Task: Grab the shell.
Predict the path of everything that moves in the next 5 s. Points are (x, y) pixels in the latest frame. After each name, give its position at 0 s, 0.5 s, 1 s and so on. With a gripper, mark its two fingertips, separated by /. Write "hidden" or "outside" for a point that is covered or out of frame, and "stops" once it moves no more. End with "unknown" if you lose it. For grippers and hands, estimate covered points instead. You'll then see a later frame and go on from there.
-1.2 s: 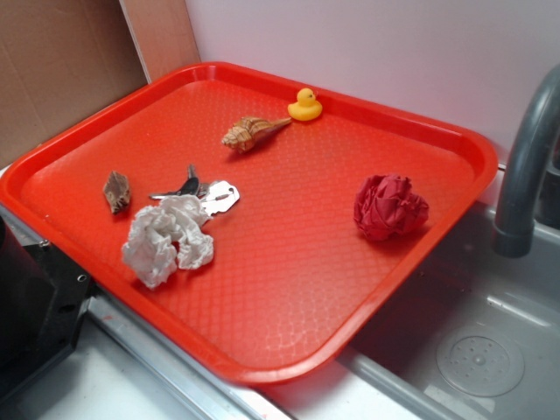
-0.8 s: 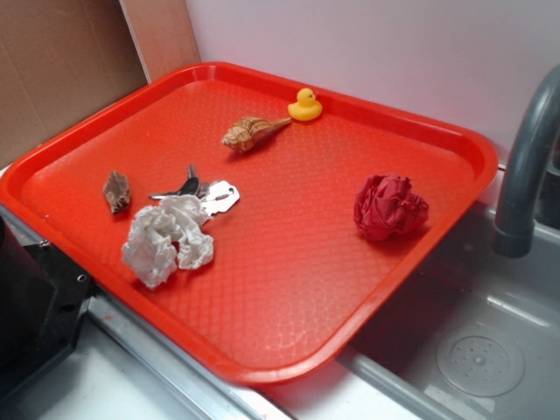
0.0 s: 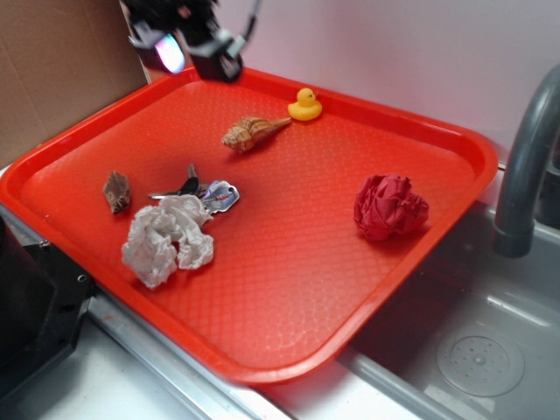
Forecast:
tan spiral seashell: (250, 133) (250, 133) (250, 133) (250, 133) (250, 133) (250, 133) (250, 133) (250, 133) (252, 131) (264, 129) (283, 128)
robot's right gripper: (176, 68)/(223, 75) (217, 132)/(262, 146) (218, 142)/(262, 157) (217, 164)/(241, 178) (199, 162)/(233, 181) (193, 160)/(238, 184) (185, 145)/(231, 161) (201, 127)/(245, 138) (219, 130)/(264, 143) (242, 141)/(287, 158) (265, 136)/(305, 151)

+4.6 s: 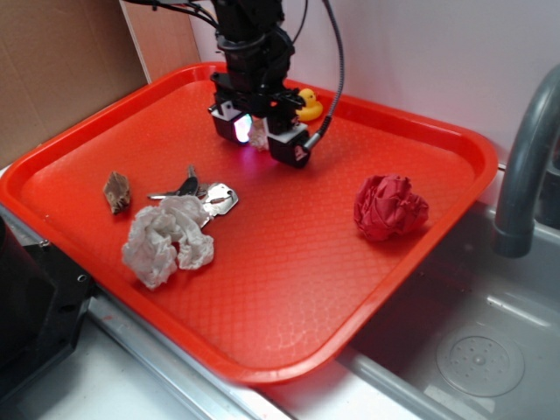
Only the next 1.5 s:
tan spiral seashell: (268, 129) (277, 130) (247, 138) (201, 99)
robot's right gripper: (247, 141)/(293, 158) (268, 136)/(303, 149) (242, 142)/(277, 156) (190, 93)/(229, 106)

